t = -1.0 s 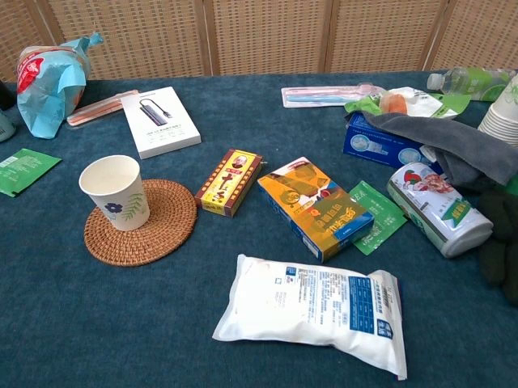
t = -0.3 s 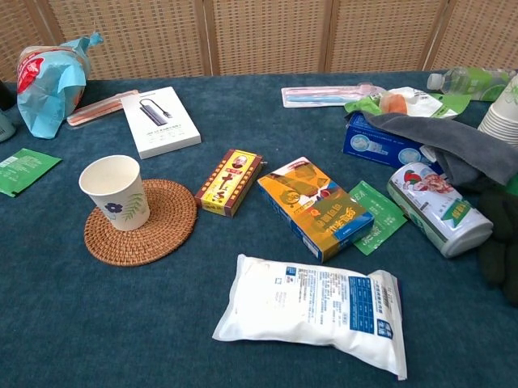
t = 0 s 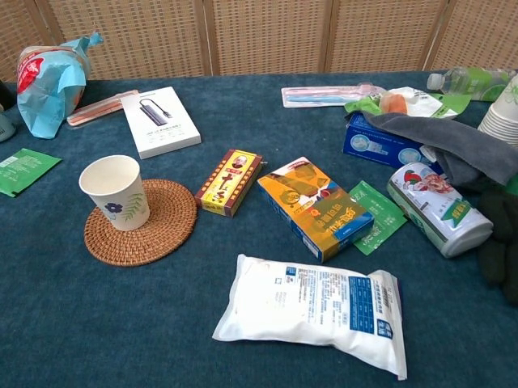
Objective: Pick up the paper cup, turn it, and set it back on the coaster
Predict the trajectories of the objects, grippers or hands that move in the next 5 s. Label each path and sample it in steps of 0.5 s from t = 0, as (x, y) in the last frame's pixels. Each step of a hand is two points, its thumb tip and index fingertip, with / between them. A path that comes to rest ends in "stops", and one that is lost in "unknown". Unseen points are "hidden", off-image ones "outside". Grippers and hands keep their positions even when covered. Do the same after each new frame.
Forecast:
white floral paper cup: (116, 193) (116, 193) (116, 193) (120, 193) (121, 195) (110, 188) (91, 179) (92, 184) (102, 197) stops
five-fingered robot hand: outside (61, 209)/(109, 133) (80, 217)/(125, 144) (106, 220)/(145, 155) (118, 209)/(150, 160) (107, 199)/(142, 159) (83, 193)/(130, 164) (79, 199)/(134, 176) (95, 209)/(163, 174) (103, 194)/(168, 151) (70, 203)/(130, 153)

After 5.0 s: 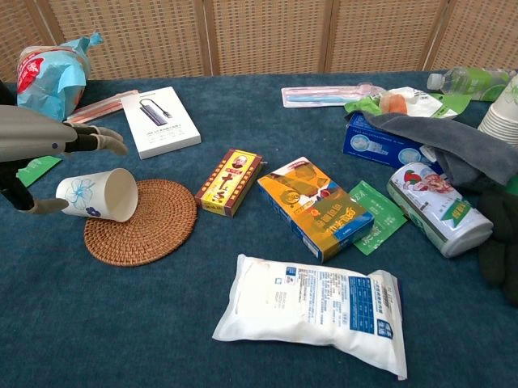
white floral paper cup: (99, 195) (94, 202) (89, 213) (90, 217) (90, 221) (82, 190) (84, 156) (100, 162) (112, 185) (121, 200) (122, 202)
five-fingered robot hand: (68, 204)/(127, 153) (36, 216)/(91, 163) (49, 219)/(101, 168) (56, 226)/(103, 186) (61, 234)/(100, 194) (54, 199)/(96, 167) (55, 155)/(102, 136) (75, 155)/(126, 144) (91, 179)/(140, 170) (90, 182)/(157, 163) (59, 159)/(129, 121)

